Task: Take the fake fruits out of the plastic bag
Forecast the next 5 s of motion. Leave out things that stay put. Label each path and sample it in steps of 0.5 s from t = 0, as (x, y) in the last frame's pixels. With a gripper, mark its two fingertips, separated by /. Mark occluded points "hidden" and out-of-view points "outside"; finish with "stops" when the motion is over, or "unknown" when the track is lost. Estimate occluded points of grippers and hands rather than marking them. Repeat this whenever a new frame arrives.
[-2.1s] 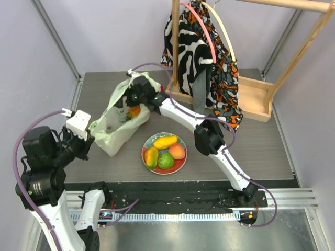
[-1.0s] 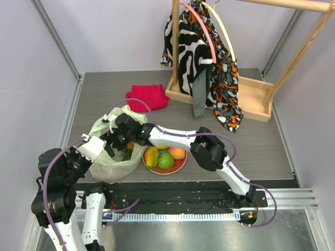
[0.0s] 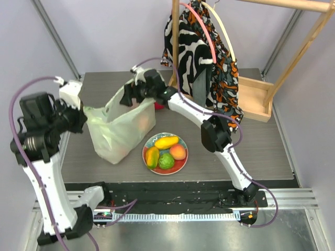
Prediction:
pale green plastic bag: (121, 125) (129, 109) (128, 130) (127, 129) stops
red bell pepper: hidden (113, 125) hidden (109, 132) (109, 133) hidden (110, 134) (126, 139) (167, 151) (181, 162) (180, 162)
robot's left gripper: (86, 117)/(87, 117) (97, 124)/(98, 124) (96, 143)/(97, 144) (95, 141)/(96, 142) (97, 141)/(97, 142) (98, 142)/(98, 142) (97, 141)/(98, 141) (97, 130)/(97, 130) (97, 123)/(97, 123) stops
robot's right gripper: (119, 105)/(129, 99) (128, 104)/(140, 94) (127, 151)/(136, 140) (113, 141)/(123, 131) (102, 138)/(114, 127) (101, 145)/(110, 134) (113, 136)/(118, 128) (132, 148)/(132, 138) (179, 155)/(175, 143) (193, 164)/(188, 154) (191, 163)/(186, 154)

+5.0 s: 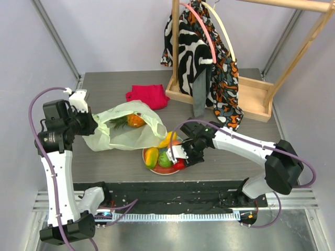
pale green plastic bag: (125, 128) (125, 129) (126, 129) (126, 129) (126, 129) (125, 128) (121, 122) (117, 120) (118, 119) (119, 120) (119, 121)
orange-green papaya: (151, 157) (150, 157) (149, 157) (147, 157) (145, 157) (145, 157) (145, 155) (145, 156) (146, 156) (147, 155) (148, 154)
bumpy green fruit: (165, 159) (164, 156) (163, 155) (162, 156) (158, 158) stops
robot's left gripper: (96, 124)/(97, 124) (97, 126)/(98, 126) (98, 125)/(99, 126) (98, 126)/(99, 126) (98, 126)/(99, 126) (99, 126)/(99, 126) (97, 112)/(98, 112) (95, 106)/(95, 105) (92, 107)/(93, 107) (94, 111)/(94, 110) (94, 112)/(95, 112)
robot's right gripper: (191, 163)/(186, 154) (190, 162)/(183, 150) (192, 166)/(184, 150) (189, 160)/(185, 149) (187, 162)/(181, 151) (194, 161)/(186, 145) (179, 142)/(177, 121) (144, 159)/(140, 140) (139, 164)/(134, 146) (142, 167)/(136, 149) (143, 164)/(139, 147)

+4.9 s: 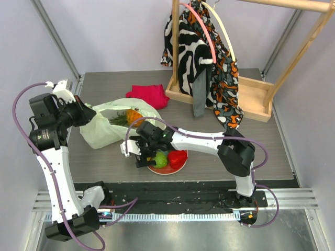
pale green plastic bag: (119, 121) (118, 122) (122, 124) (125, 125) (127, 126) (128, 126) (128, 127) (129, 126) (124, 122) (121, 128) (124, 119)
small orange pineapple: (130, 118) (129, 119) (128, 121) (128, 122) (128, 122) (127, 121) (127, 121) (127, 121) (123, 119) (123, 119) (120, 114)
robot's left gripper: (94, 112)/(95, 112) (95, 113)/(95, 113) (100, 123)/(100, 123) (106, 135)/(107, 135) (113, 141)/(114, 141) stops
robot's right gripper: (144, 164)/(139, 147) (144, 163)/(140, 145) (130, 138)/(133, 120) (129, 126)/(135, 110) (126, 123)/(135, 109) (130, 114)/(130, 113) (129, 120)/(134, 113) (126, 125)/(138, 112) (126, 121)/(127, 120) (128, 119)/(128, 119) (116, 134)/(130, 128)

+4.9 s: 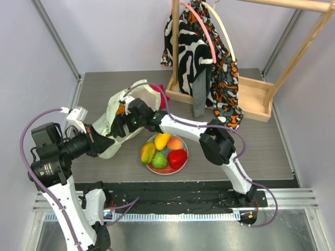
pale green plastic bag: (125, 118) (123, 121) (123, 125) (117, 121) (113, 118) (113, 119) (114, 121) (116, 123) (117, 125) (115, 125) (113, 125)
small orange pineapple: (120, 113) (118, 116) hidden (118, 116) (115, 116) hidden hidden hidden hidden hidden (114, 121)
robot's left gripper: (113, 139)/(114, 139) (116, 142)/(116, 142) (114, 142)/(114, 142) (104, 137)/(104, 136) (93, 122)/(93, 122) (101, 142)/(102, 141) (100, 142)/(101, 142) (111, 139)/(111, 139) (110, 140)/(111, 139) (102, 135)/(103, 134) (105, 122)/(105, 122)
robot's right gripper: (117, 133)/(130, 125) (108, 125)/(122, 125) (118, 131)/(118, 131) (116, 109)/(116, 109) (123, 122)/(126, 121) (130, 154)/(132, 152) (115, 136)/(125, 136) (100, 133)/(112, 136) (109, 135)/(109, 135) (122, 127)/(122, 127) (128, 128)/(134, 123)

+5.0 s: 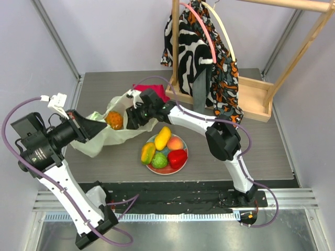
pale green plastic bag: (113, 125) (114, 121) (113, 108) (110, 101) (117, 118) (123, 131) (125, 128) (127, 125) (119, 124) (111, 122) (115, 118)
robot's left gripper: (105, 122)/(105, 122) (102, 118)/(102, 118) (89, 79)/(89, 78) (99, 90)/(99, 90) (116, 131)/(116, 131) (118, 139)/(118, 139) (117, 137)/(117, 137) (119, 142)/(120, 142) (118, 141)/(118, 141) (116, 140)/(116, 140) (113, 138)/(113, 138)
robot's right gripper: (128, 128)/(134, 123) (136, 110)/(145, 103) (154, 70)/(166, 65) (166, 80)/(177, 72) (133, 104)/(139, 95) (134, 125)/(139, 117) (140, 128)/(143, 123) (123, 125)/(135, 118) (114, 119)/(126, 122) (111, 115)/(114, 116) (128, 115)/(128, 115)

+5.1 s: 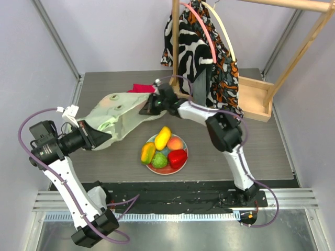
pale green plastic bag: (117, 118) (136, 120) (124, 92) (136, 71) (138, 99) (128, 113) (127, 113) (127, 118) (131, 114) stops
small orange pineapple: hidden (142, 118) (140, 110) (146, 90) hidden (144, 109) hidden (140, 115) (138, 112) (136, 117) (135, 117)
zebra-print garment: (191, 58) (194, 58) (195, 62) (199, 66) (201, 63) stops
robot's left gripper: (110, 134)/(111, 134) (107, 129)/(107, 129) (86, 58)/(87, 58) (96, 56)/(96, 55) (107, 113)/(107, 113) (107, 112)/(108, 112) (113, 126)/(113, 126) (118, 141)/(119, 141) (117, 141)/(118, 141) (114, 128)/(115, 128) (112, 125)/(112, 125)
robot's right gripper: (141, 113)/(141, 113) (166, 97)/(166, 97) (161, 78)/(162, 78) (172, 59)/(172, 59) (179, 110)/(180, 110) (147, 116)/(147, 113) (150, 119)/(157, 108) (132, 115)/(141, 106) (139, 92)/(146, 95) (143, 112)/(147, 108) (148, 119)/(151, 111)

